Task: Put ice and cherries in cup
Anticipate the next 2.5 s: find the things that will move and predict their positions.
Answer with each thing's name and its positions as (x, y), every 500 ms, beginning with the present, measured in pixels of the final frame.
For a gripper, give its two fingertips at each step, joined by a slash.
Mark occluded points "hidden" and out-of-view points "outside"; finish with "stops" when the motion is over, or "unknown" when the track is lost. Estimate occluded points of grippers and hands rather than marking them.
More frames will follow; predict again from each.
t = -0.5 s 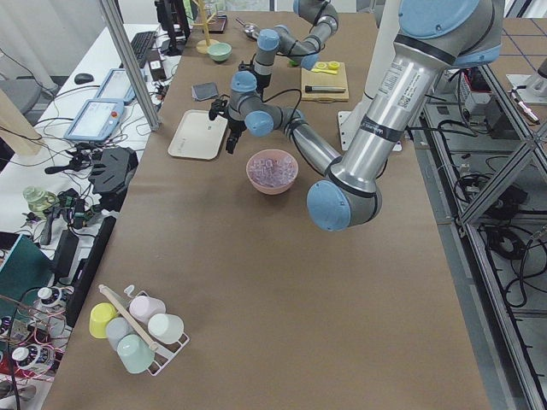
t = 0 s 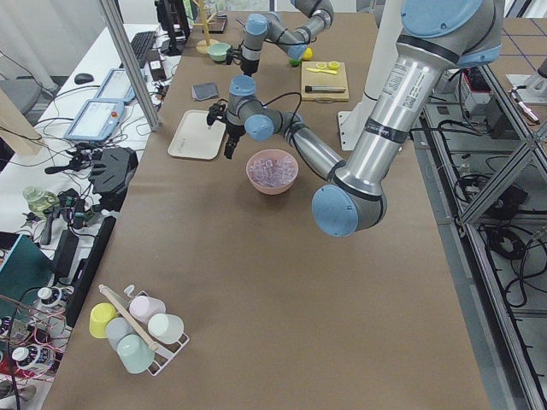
robot's left gripper: (229, 157)/(237, 141) (223, 175)/(228, 156) (207, 229)/(217, 207) (202, 273)/(214, 246) (203, 281)/(214, 253) (199, 285)/(212, 257)
robot's right gripper: (244, 98)/(245, 87) (231, 60)/(231, 52) (241, 23)/(238, 17) (249, 8)/(245, 3) stops

